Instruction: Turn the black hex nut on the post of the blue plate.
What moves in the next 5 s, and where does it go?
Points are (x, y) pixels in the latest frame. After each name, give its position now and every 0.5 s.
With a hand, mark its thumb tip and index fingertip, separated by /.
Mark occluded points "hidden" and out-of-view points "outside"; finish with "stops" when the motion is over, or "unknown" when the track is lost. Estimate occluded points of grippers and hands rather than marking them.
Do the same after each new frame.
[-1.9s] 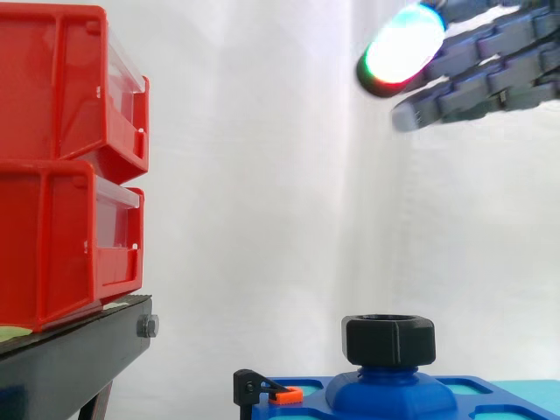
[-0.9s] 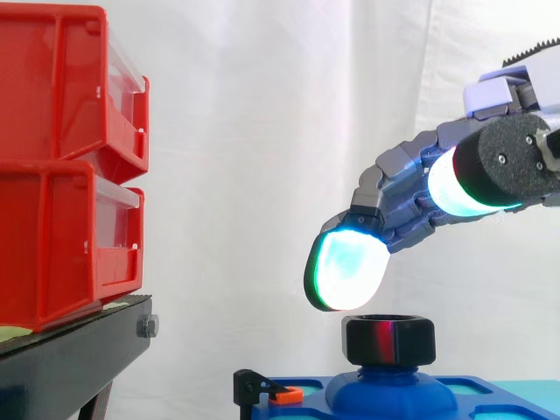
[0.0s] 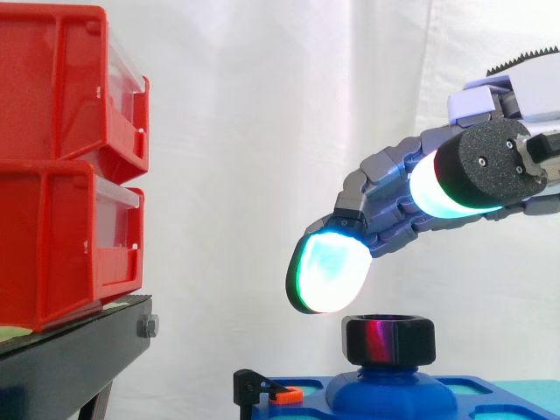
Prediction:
five-fingered robot hand: (422, 186)/(322, 297) (427, 211)/(323, 313) (432, 231)/(326, 319) (437, 251)/(329, 325) (432, 232)/(336, 306) (421, 216)/(331, 292) (389, 221)/(296, 309) (396, 237)/(317, 333) (413, 250)/(335, 332) (421, 254)/(343, 325) (417, 232)/(345, 307)

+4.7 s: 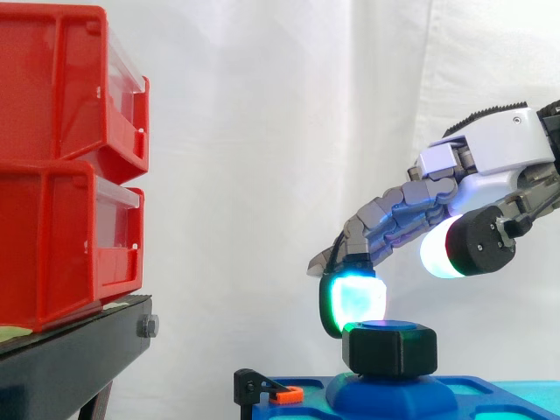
five-fingered robot hand: (430, 254)/(357, 326) (409, 217)/(338, 293) (400, 209)/(328, 290) (399, 220)/(325, 306) (401, 232)/(325, 321) (407, 247)/(332, 334) (412, 250)/(338, 332) (417, 254)/(344, 329) (418, 254)/(345, 326) (402, 243)/(326, 320) (386, 231)/(308, 315)

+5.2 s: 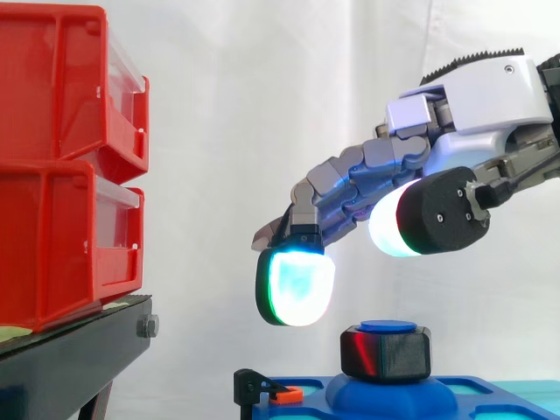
five-fingered robot hand: (380, 227)/(300, 312) (387, 259)/(309, 338) (397, 280)/(317, 351) (406, 274)/(323, 341) (398, 233)/(321, 307) (378, 212)/(313, 292) (357, 224)/(301, 310) (364, 244)/(304, 333) (377, 268)/(314, 353) (391, 277)/(329, 359) (398, 277)/(324, 349)

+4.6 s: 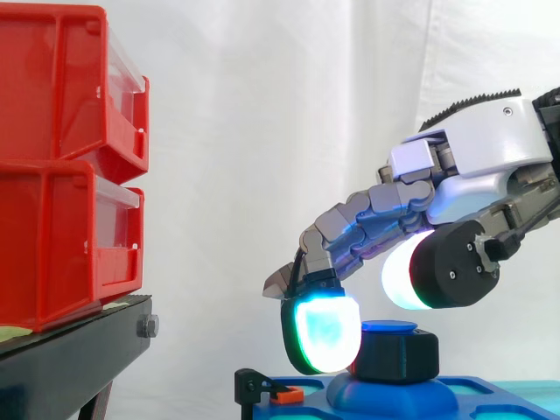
black hex nut: (391, 355) (394, 356) (391, 357) (390, 357) (389, 357) (389, 357) (381, 356) (377, 356) (388, 357) stops
five-fingered robot hand: (393, 278)/(331, 359) (399, 276)/(323, 346) (410, 275)/(338, 343) (379, 244)/(306, 316) (355, 234)/(277, 304) (367, 318)/(268, 351) (390, 347)/(263, 360) (408, 363)/(268, 366) (414, 334)/(303, 363) (422, 344)/(317, 369) (415, 367)/(315, 374)

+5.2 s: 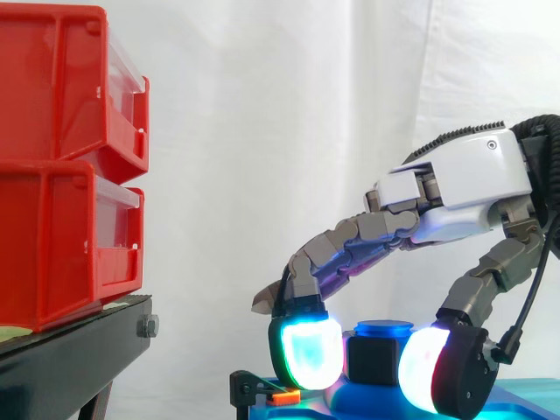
five-fingered robot hand: (412, 376)/(315, 375) (413, 375)/(315, 375) (403, 324)/(274, 333) (458, 233)/(328, 271) (513, 143)/(382, 210) (557, 67)/(437, 157) (558, 50)/(495, 141) (558, 44)/(521, 136) (558, 37)/(521, 131) stops

